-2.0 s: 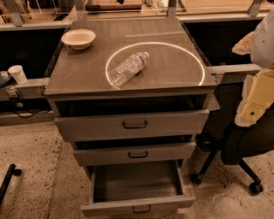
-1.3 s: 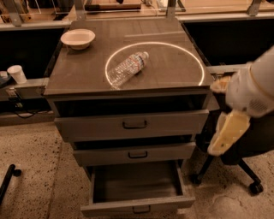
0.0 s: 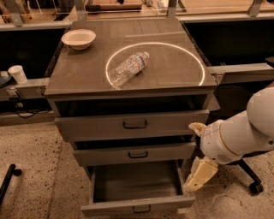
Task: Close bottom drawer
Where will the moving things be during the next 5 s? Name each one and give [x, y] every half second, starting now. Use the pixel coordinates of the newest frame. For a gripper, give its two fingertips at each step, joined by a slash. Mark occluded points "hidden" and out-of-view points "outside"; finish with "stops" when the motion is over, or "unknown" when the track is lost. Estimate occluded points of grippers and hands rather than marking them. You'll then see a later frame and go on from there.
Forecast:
robot gripper with yellow fingers: [189, 126]/[187, 189] [173, 149]/[170, 208] [166, 158]/[161, 213] [161, 160]/[157, 214] [146, 164]/[148, 217] [136, 169]/[139, 217] [132, 171]/[137, 217] [135, 174]/[141, 217] [139, 180]/[143, 217] [141, 192]/[143, 208] [143, 201]/[143, 207]

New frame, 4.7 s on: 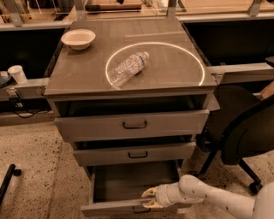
gray drawer with black handle: [137, 189] [137, 189] [137, 189] [137, 189] [137, 189] [137, 189] [137, 187] [136, 185] [136, 184] [136, 178] [136, 178]
robot gripper with yellow fingers: [142, 196]/[143, 205] [143, 204]/[144, 208] [145, 209]/[145, 212] [146, 212]/[147, 215] [147, 212]/[148, 214] [149, 211]/[149, 214] [149, 209]/[150, 211] [148, 207]/[149, 210] [147, 205]/[147, 208] [144, 197]/[144, 200] [143, 195]/[143, 198]

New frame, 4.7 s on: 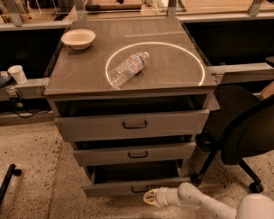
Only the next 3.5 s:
gray drawer with black handle: [136, 178] [136, 177] [136, 175] [136, 173] [135, 171] stops
robot gripper with yellow fingers: [143, 197]/[144, 200] [142, 194]/[143, 197] [142, 190]/[142, 193] [141, 186]/[141, 188] [140, 181]/[140, 184] [140, 180]/[140, 187] [140, 178]/[138, 197] [140, 178]/[138, 190]

